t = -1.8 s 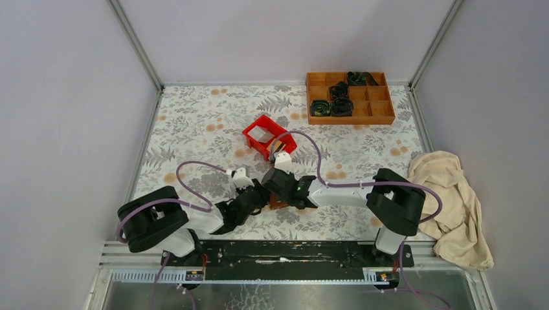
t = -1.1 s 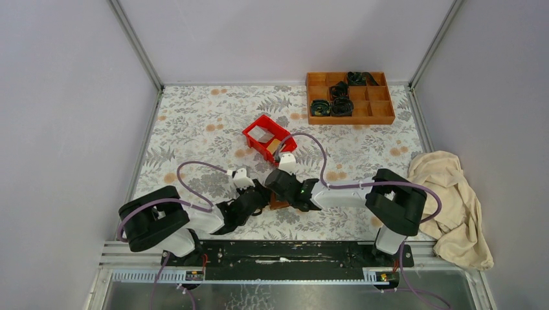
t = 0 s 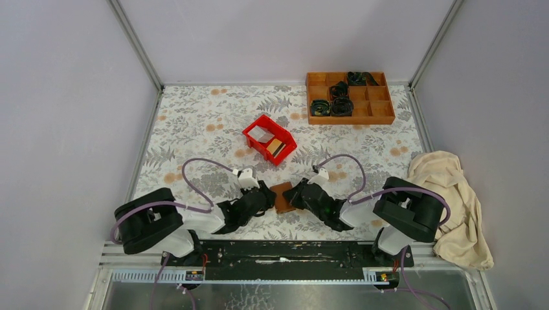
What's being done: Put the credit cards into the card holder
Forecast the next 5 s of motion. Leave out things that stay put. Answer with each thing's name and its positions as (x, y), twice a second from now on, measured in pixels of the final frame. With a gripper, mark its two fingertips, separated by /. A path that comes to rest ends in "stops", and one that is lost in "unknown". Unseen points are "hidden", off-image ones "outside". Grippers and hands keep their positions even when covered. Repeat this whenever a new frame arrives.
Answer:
brown leather card holder: (284, 197) (288, 197) (294, 191) stops
robot's left gripper: (269, 195)/(275, 194) (277, 182)/(283, 182) (304, 181)/(304, 181) (284, 179)/(289, 179) (272, 182)/(278, 182) (268, 192)/(274, 192) (273, 196)/(278, 196) stops
robot's right gripper: (286, 194)/(286, 194) (287, 195)/(287, 195) (297, 185)/(297, 185) (286, 185)/(290, 186) (286, 188)/(292, 189) (284, 185)/(291, 185) (292, 181)/(293, 181) (299, 189)/(299, 189) (292, 184)/(292, 184) (293, 188)/(293, 188) (289, 167)/(289, 167)

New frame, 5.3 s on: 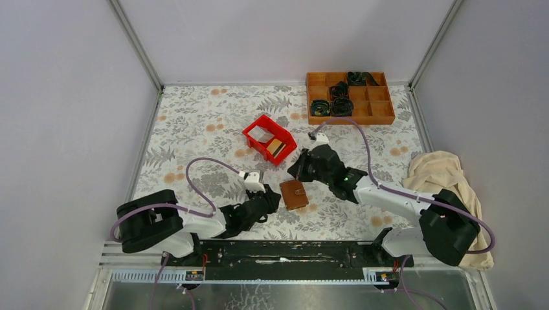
robot's left gripper: (276, 195)/(280, 195) (274, 195)/(279, 195) (274, 195)/(279, 195) (274, 196)/(278, 196) (275, 197)/(279, 197) (275, 195)/(280, 195) (277, 195)/(281, 195) (278, 195)/(283, 195) (279, 193)/(283, 193) (284, 187)/(288, 187) (286, 186)/(291, 187)
robot's right gripper: (289, 170)/(289, 170) (302, 186)/(302, 186) (303, 187)/(303, 187) (300, 184)/(300, 184) (298, 187)/(298, 187) (297, 175)/(297, 175) (299, 185)/(299, 185) (294, 190)/(297, 189) (297, 188)/(297, 188) (296, 191)/(296, 191) (294, 186)/(294, 186)

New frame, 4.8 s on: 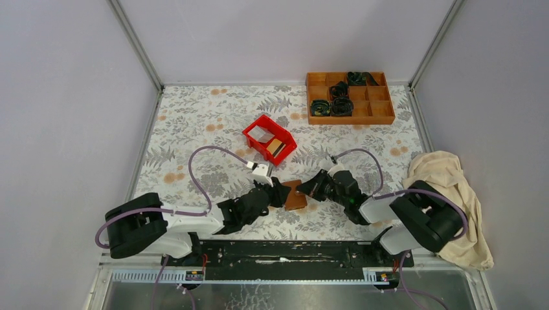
robot's left gripper: (285, 186)/(290, 187) (288, 185)/(292, 187) (293, 186)/(297, 188) (296, 186)/(301, 188) (298, 185)/(302, 186) (305, 173)/(305, 173) (310, 179)/(310, 179) (293, 181)/(293, 181) (287, 200)/(287, 200) (289, 201)/(290, 201) (286, 194)/(290, 194)
robot's right gripper: (297, 186)/(297, 186) (292, 189)/(292, 189) (294, 188)/(294, 188) (293, 188)/(293, 188) (293, 188)/(293, 188) (293, 188)/(293, 188) (297, 184)/(297, 184) (291, 183)/(291, 183) (295, 163)/(297, 164) (318, 181)/(321, 181) (315, 188)/(317, 188)

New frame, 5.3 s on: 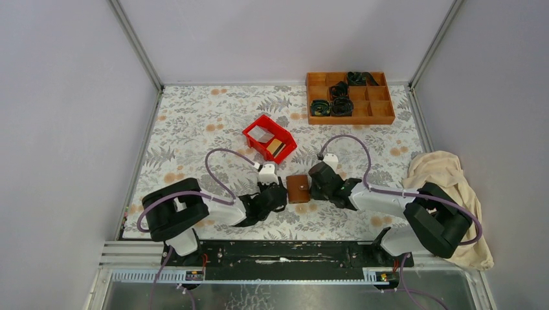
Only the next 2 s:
robot's left gripper: (282, 190)/(285, 190) (274, 190)/(279, 190) (252, 177)/(272, 175) (231, 172)/(252, 166) (214, 178)/(235, 170)
robot's right gripper: (310, 191)/(313, 191) (310, 193)/(313, 193) (320, 177)/(335, 177) (328, 173)/(353, 174) (331, 174)/(355, 176)

